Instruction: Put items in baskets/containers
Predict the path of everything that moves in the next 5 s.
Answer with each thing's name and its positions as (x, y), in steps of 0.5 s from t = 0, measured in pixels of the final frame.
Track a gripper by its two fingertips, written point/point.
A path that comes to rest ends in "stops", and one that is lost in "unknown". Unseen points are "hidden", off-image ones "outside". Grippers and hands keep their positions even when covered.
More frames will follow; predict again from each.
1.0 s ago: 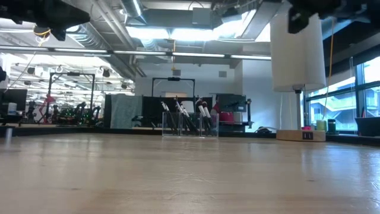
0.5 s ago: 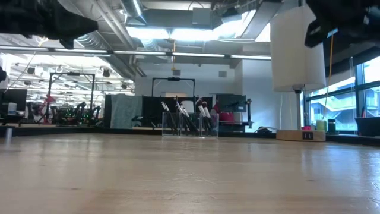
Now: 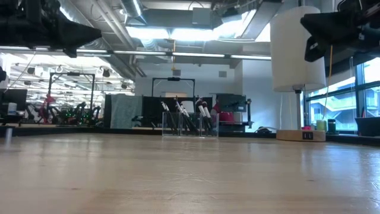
robot's left gripper: (102, 34)/(101, 33) (102, 39)/(101, 38) (99, 51)/(98, 49) stops
robot's right gripper: (301, 22)/(298, 24) (302, 22)/(300, 24) (296, 35)/(294, 37) (304, 43)/(301, 45) (309, 70)/(306, 71) (312, 77)/(308, 78) stops

